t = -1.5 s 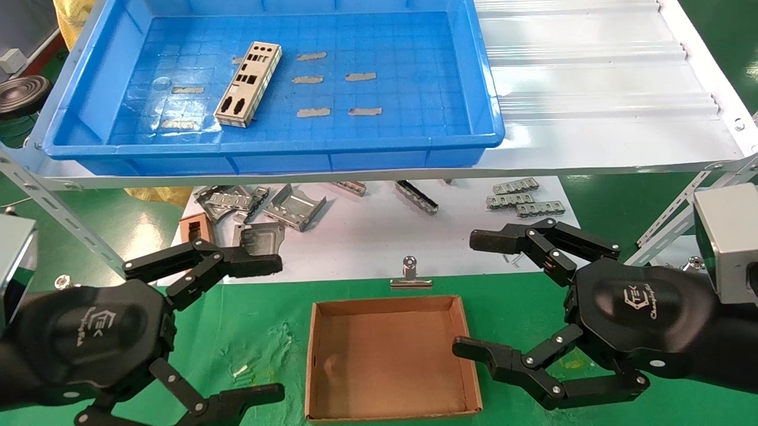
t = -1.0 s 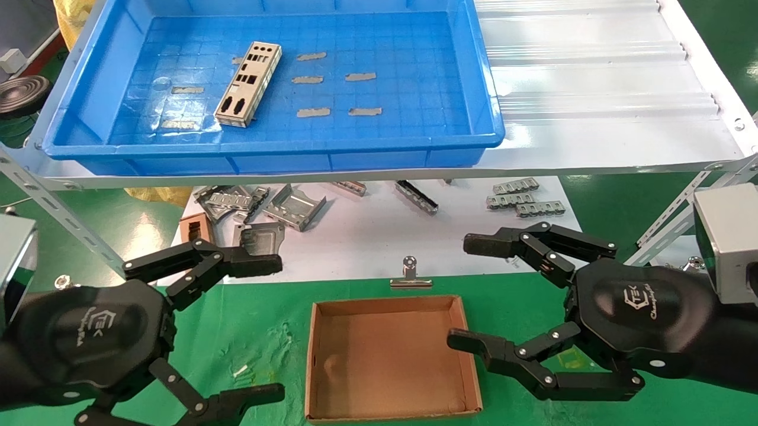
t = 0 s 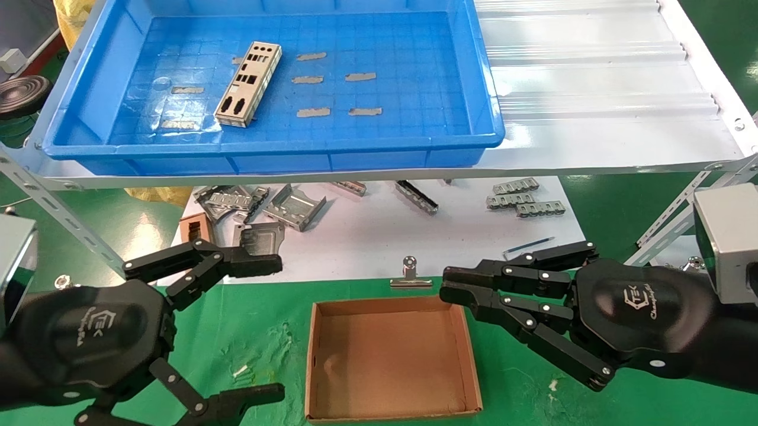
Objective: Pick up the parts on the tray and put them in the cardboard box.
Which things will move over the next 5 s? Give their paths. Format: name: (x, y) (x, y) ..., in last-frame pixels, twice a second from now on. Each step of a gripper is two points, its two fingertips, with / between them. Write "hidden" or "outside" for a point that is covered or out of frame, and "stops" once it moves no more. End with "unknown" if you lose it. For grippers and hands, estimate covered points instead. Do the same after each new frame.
robot's left gripper: (274, 380)/(274, 277) (274, 380)/(274, 277) (274, 380)/(274, 277) (274, 345)/(270, 251) (285, 125)/(258, 70) (281, 53)/(243, 23) (278, 60)/(240, 36) (282, 76)/(246, 53) (276, 76)/(247, 57) (267, 65)/(252, 56) (262, 56)/(258, 53)
robot's right gripper: (443, 294)/(446, 270) (443, 285)/(444, 279) (443, 284)/(444, 279) (443, 285)/(444, 279) (443, 292)/(445, 272) (447, 315)/(454, 254) (457, 338)/(466, 240) (461, 344)/(470, 237) stops

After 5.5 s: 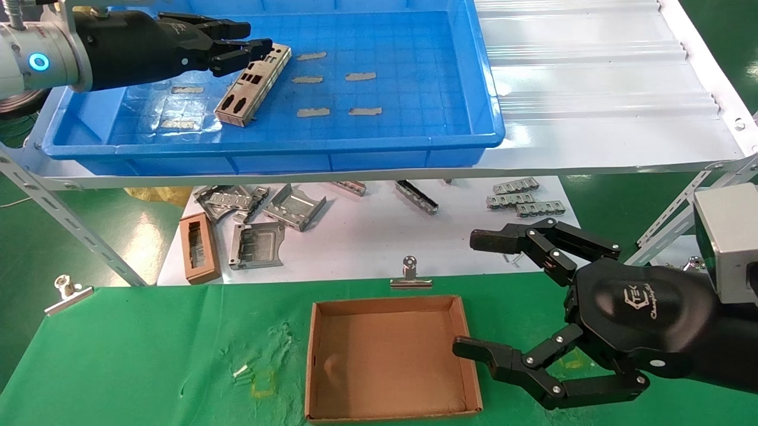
metal I/O shield plate: (253, 83) (253, 83) (252, 83) (248, 79) (243, 67) (238, 48) (264, 76) (299, 116) (337, 226) (371, 330) (375, 337)
robot's left gripper: (267, 47)/(257, 39) (277, 73)/(255, 55) (276, 78)/(248, 56) (272, 73)/(251, 57) (264, 56)/(250, 46) (260, 37)/(246, 27) (267, 20)/(254, 9) (309, 89)/(301, 71) (358, 259)/(357, 236) (380, 330)/(379, 310) (397, 346)/(397, 327)

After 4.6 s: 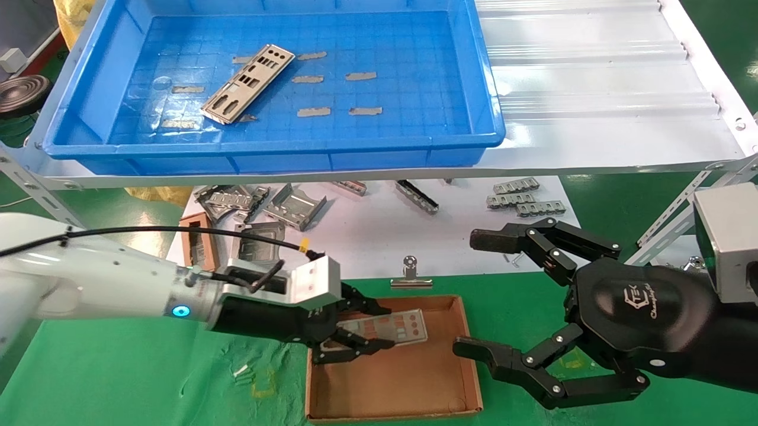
robot's left gripper: (386, 336)/(385, 316) (397, 347)/(397, 328) (399, 345)/(398, 318) (408, 343)/(403, 296) (400, 340)/(393, 282) (376, 320)/(365, 260) (340, 313)/(330, 247) (301, 334)/(294, 252) (272, 385)/(273, 280) stops

